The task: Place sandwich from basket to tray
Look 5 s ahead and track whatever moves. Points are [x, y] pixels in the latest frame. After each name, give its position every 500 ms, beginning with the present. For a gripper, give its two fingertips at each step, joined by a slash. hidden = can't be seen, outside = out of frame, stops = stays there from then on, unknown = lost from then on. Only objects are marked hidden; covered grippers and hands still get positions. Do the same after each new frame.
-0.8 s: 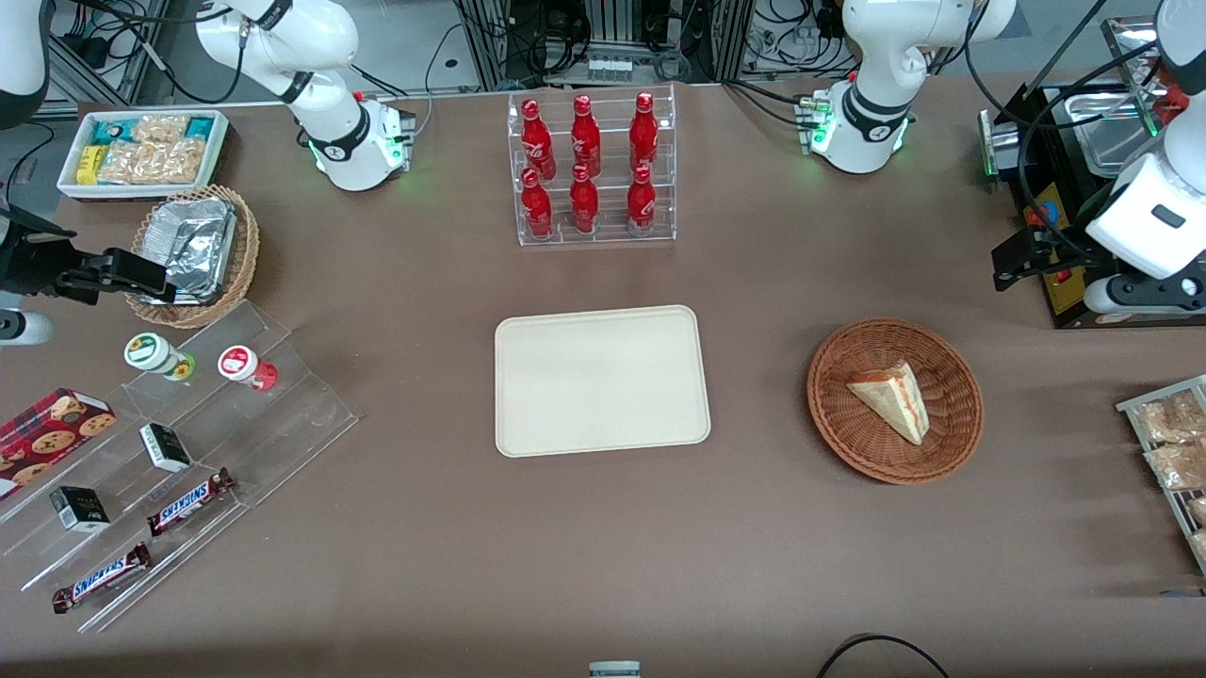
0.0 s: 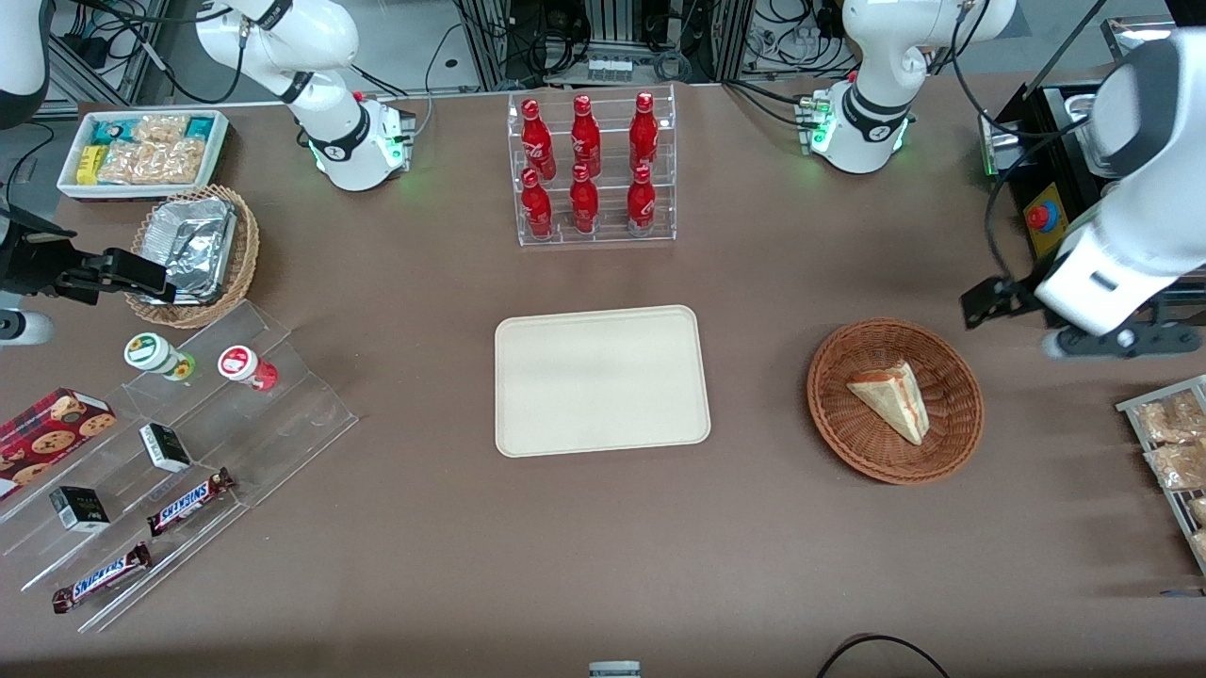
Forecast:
triangular sandwich: [893, 399] [893, 399] [893, 400] [893, 401] [893, 402] [862, 401] [800, 396] [738, 392] [667, 386] [614, 383] [606, 383]
gripper: [970, 323]/[1043, 320] [919, 379]/[974, 362] [895, 398]/[940, 373] [876, 396]/[919, 372] [879, 393]/[906, 378] [899, 392]/[908, 386] [853, 368]/[866, 363] [728, 356]/[741, 354] [654, 350]/[663, 350] [609, 354]/[617, 354] [605, 359]/[613, 360]

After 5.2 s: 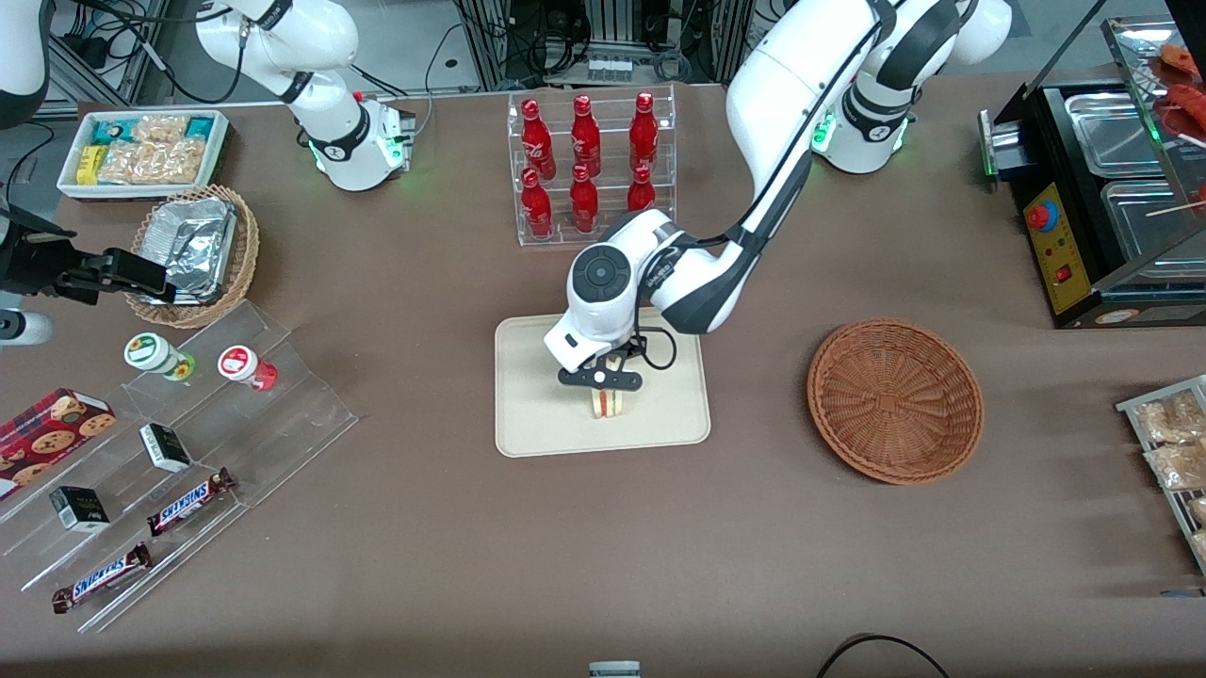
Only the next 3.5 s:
gripper: [603, 357]/[611, 357] [585, 355]/[624, 359] [585, 357]/[640, 357] [700, 352]/[766, 341] [840, 336]/[912, 327] [940, 313]/[1015, 307] [975, 279]/[1051, 273] [976, 295]/[1053, 290]

